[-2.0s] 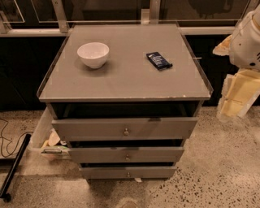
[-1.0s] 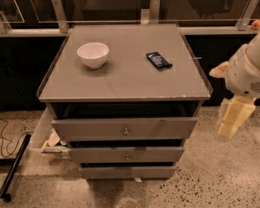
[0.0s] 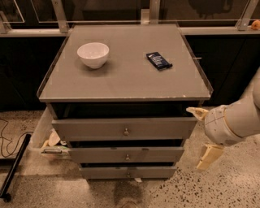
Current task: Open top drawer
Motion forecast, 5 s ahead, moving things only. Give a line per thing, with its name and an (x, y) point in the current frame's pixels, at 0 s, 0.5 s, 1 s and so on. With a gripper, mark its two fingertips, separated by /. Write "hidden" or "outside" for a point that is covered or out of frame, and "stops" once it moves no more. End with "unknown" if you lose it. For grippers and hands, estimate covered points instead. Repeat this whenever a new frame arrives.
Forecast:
robot gripper: (187, 109)/(200, 169) (182, 110)/(192, 166) (178, 110)/(184, 164) (173, 110)/(177, 161) (167, 109)/(171, 157) (163, 109)/(166, 155) (162, 109)/(165, 154) (160, 112)/(161, 143) (160, 116)/(159, 132) stops

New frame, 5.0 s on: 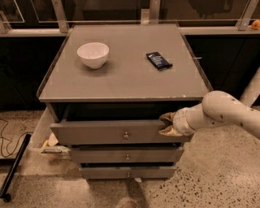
grey wooden drawer: (125, 124) (125, 124) (125, 124) (125, 125) (125, 126) (125, 128) (125, 129) (125, 129) (125, 129) (125, 131) (125, 131)
robot gripper: (160, 118)/(159, 132) (159, 118)/(159, 134) (158, 117)/(159, 139) (160, 120)/(160, 136) (160, 122)/(160, 136) (161, 124)/(161, 139) (162, 125)/(161, 140) (163, 124)/(164, 146) (165, 122)/(172, 164) (172, 145)/(176, 166) (179, 163)/(179, 167)

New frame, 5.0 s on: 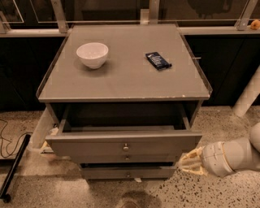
robot gripper: (179, 163)/(179, 167) (175, 155)/(176, 164) (167, 135)/(172, 160) (162, 121)/(170, 159) (162, 119)/(170, 162) (163, 117)/(171, 166) (169, 118)/(174, 167) (167, 121)/(171, 162) (165, 128)/(166, 151) (166, 131)/(165, 148) (166, 134)/(165, 151)

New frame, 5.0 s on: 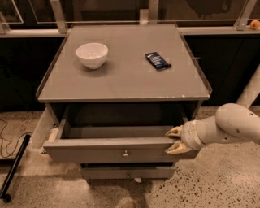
grey wooden drawer: (125, 135) (125, 138) (125, 140) (125, 141) (125, 143) (125, 146) (124, 149) (124, 150) (124, 153) stops
robot gripper: (166, 134)/(165, 151) (167, 141)/(167, 158) (168, 143)/(168, 160) (169, 144)/(169, 160) (174, 147)/(175, 166) (180, 152)/(180, 172) (181, 158)/(181, 176) (181, 159)/(182, 178) (183, 163)/(183, 182) (184, 165)/(184, 184) (184, 165)/(184, 184)

